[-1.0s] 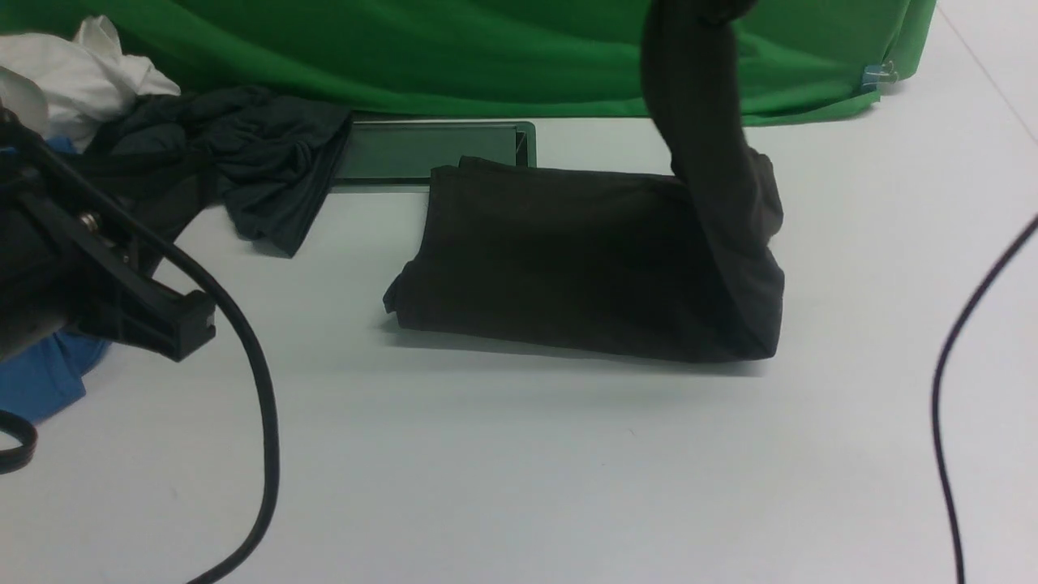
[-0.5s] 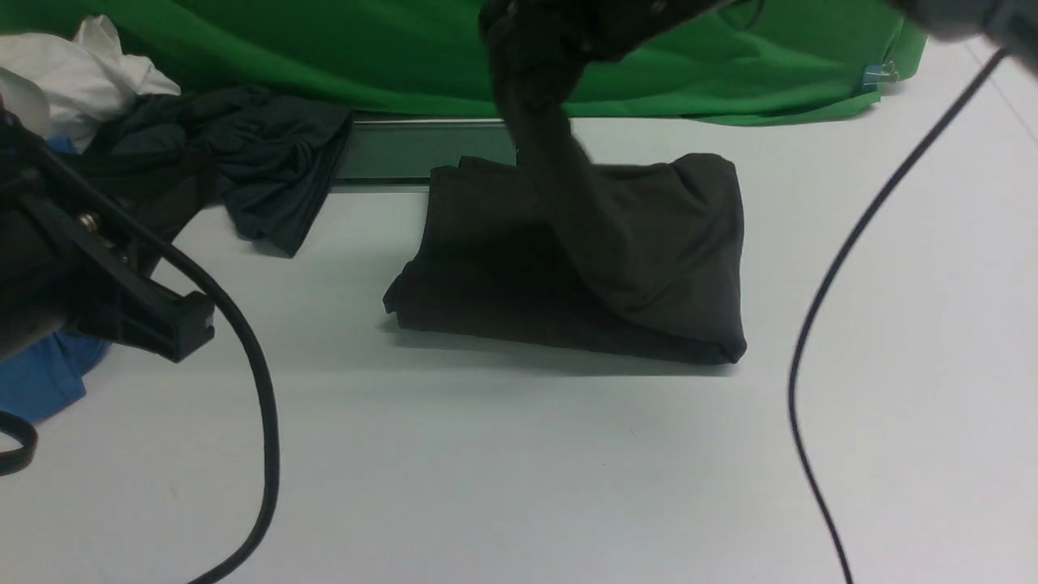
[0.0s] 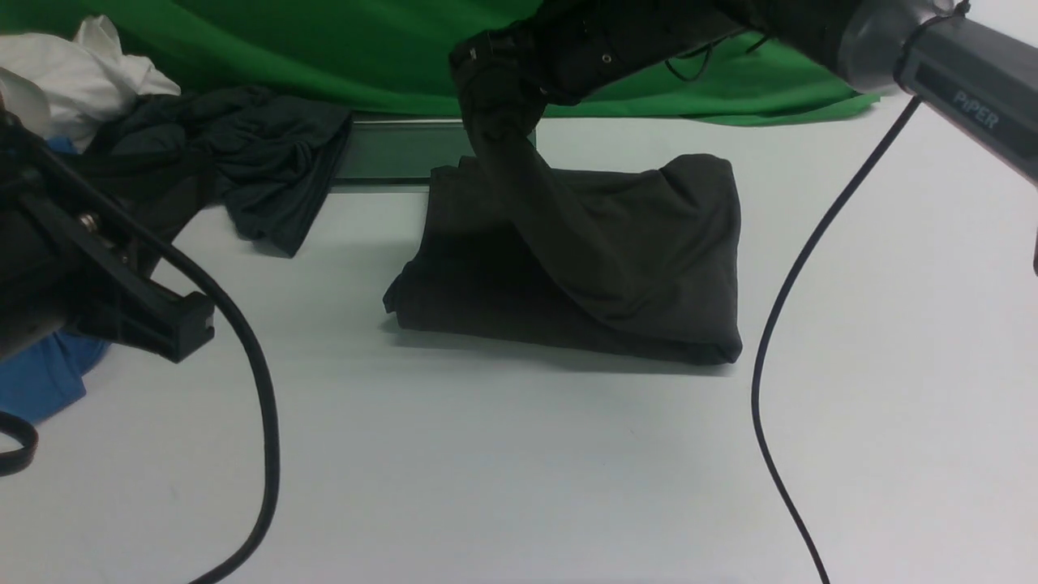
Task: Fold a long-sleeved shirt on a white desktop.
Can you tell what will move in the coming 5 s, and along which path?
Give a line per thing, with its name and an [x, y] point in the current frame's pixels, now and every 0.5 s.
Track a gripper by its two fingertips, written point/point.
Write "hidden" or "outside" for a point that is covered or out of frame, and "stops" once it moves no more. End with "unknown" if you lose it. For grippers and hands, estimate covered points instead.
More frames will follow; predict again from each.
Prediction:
robot's left gripper: [191, 169]/[194, 171] [191, 169]/[194, 171] [213, 177]/[216, 179] [225, 187]/[228, 189] [234, 199]/[237, 200] [208, 183]/[211, 184] [1, 298]/[5, 301] [93, 437]/[97, 439] [140, 483]/[143, 484] stops
robot's right gripper: [475, 93]/[482, 94] [478, 20]/[530, 26] [686, 88]/[688, 87] [525, 290]/[527, 290] [548, 171]/[550, 170] [654, 219]/[657, 219] [770, 116]/[775, 115] [997, 330]/[1003, 328] outside outside outside

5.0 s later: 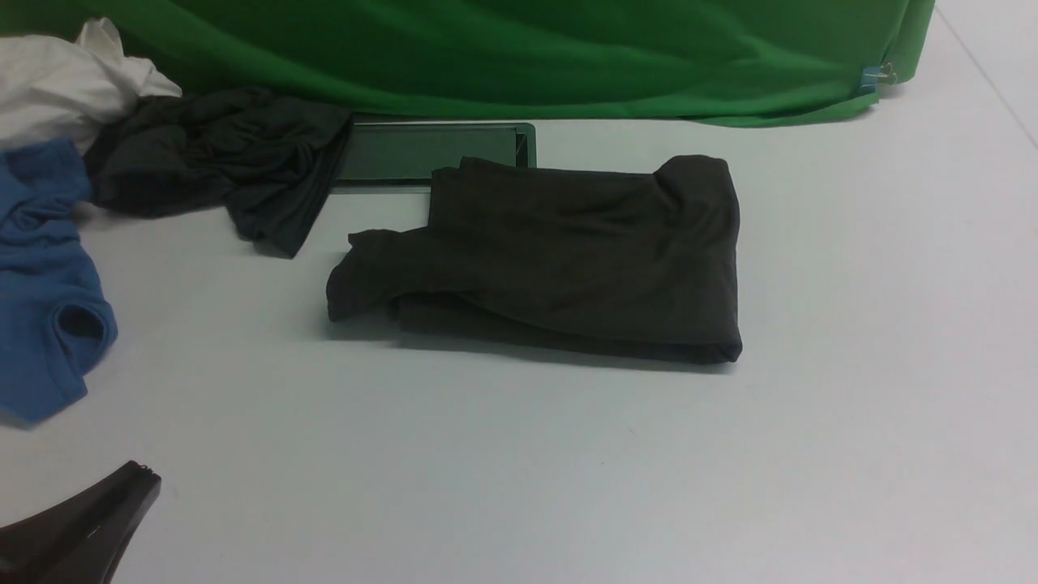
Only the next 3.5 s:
robot's left gripper: [135, 483]/[139, 485] [135, 483]/[138, 485] [128, 475]/[132, 477] [23, 467]/[27, 468] [49, 497]/[53, 497] stops

